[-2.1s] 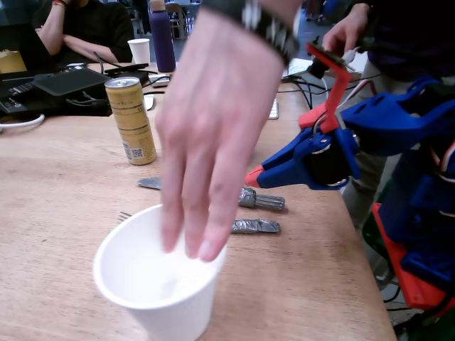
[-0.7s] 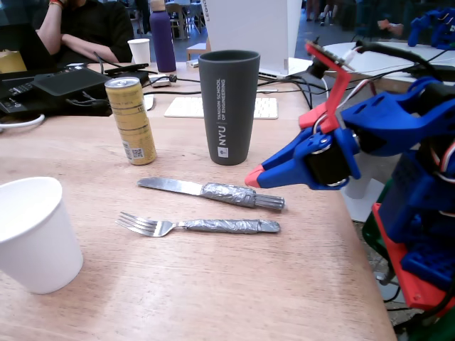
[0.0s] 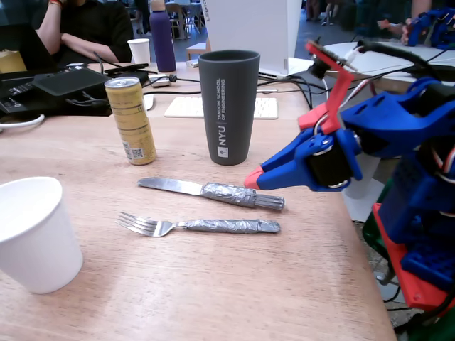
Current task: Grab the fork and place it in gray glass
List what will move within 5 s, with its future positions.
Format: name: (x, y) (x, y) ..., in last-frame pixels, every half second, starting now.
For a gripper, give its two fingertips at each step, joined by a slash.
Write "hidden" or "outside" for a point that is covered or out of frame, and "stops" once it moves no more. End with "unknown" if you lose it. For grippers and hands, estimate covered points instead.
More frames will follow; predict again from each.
fork with taped handle: (199, 225) (199, 225) (199, 225) (199, 225) (199, 225) (199, 225) (199, 225) (199, 225) (199, 225) (201, 217) (206, 195)
gripper: (247, 184)/(247, 183) (242, 169)/(242, 169) (260, 183)/(260, 183) (232, 177)/(232, 177) (224, 192)/(221, 172) (210, 186)/(210, 155) (219, 212)/(219, 181) (202, 222)/(208, 190) (211, 229)/(216, 197) (211, 229)/(216, 198) (209, 228)/(209, 222)

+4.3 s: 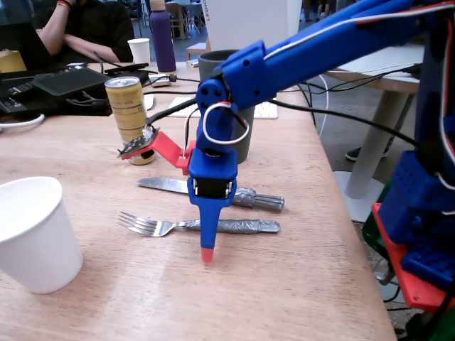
fork with taped handle: (199, 225) (204, 204) (209, 183) (215, 151) (228, 58) (243, 7) (230, 4) (215, 21) (212, 40) (212, 59) (213, 78)
gripper: (212, 229)/(216, 198) (209, 228)/(209, 222) (209, 228)/(210, 223) (236, 168)/(236, 163) (222, 50)/(224, 47) outside outside (202, 9)/(206, 8) (209, 57)/(213, 55) (207, 64)/(225, 56) outside

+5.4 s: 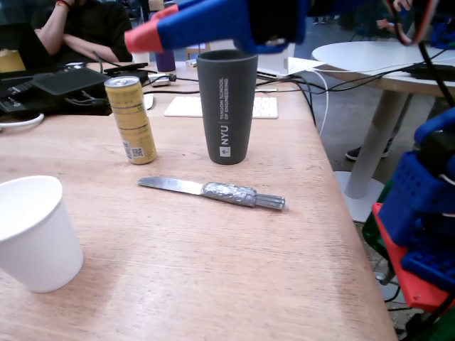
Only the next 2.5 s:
gripper: (147, 34)/(162, 23) (208, 78)/(216, 62) (227, 138)/(227, 138) (250, 188)/(250, 188) stops

